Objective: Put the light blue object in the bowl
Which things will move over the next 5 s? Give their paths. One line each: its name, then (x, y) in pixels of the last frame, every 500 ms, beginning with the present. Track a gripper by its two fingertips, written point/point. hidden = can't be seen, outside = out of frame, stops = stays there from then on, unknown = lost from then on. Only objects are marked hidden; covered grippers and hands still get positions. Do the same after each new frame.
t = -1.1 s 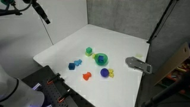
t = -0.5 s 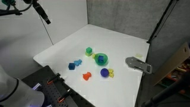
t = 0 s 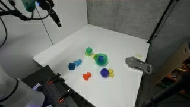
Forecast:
light blue toy animal: (78, 62) (78, 62) (78, 62) (78, 62) (78, 62) (78, 62) (78, 62) (80, 61) (84, 59) (91, 58) (98, 57)
gripper: (60, 27)/(56, 22) (68, 36)/(63, 31) (72, 47)/(68, 42) (75, 54)/(71, 50) (78, 59)/(74, 55) (78, 62)/(75, 58) (78, 64)/(76, 60) (78, 64)/(77, 62) (84, 59)/(83, 58) (92, 56)/(91, 54) (96, 59)/(95, 57)

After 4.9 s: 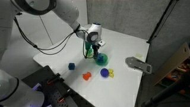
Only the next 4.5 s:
gripper: (95, 59)/(95, 57) (98, 59)/(97, 57) (97, 53)/(96, 49) (91, 48)/(91, 44) (87, 50)/(88, 45) (85, 51)/(87, 46) (84, 50)/(84, 45) (82, 47)/(81, 41) (81, 39)/(77, 34) (78, 27)/(71, 23)

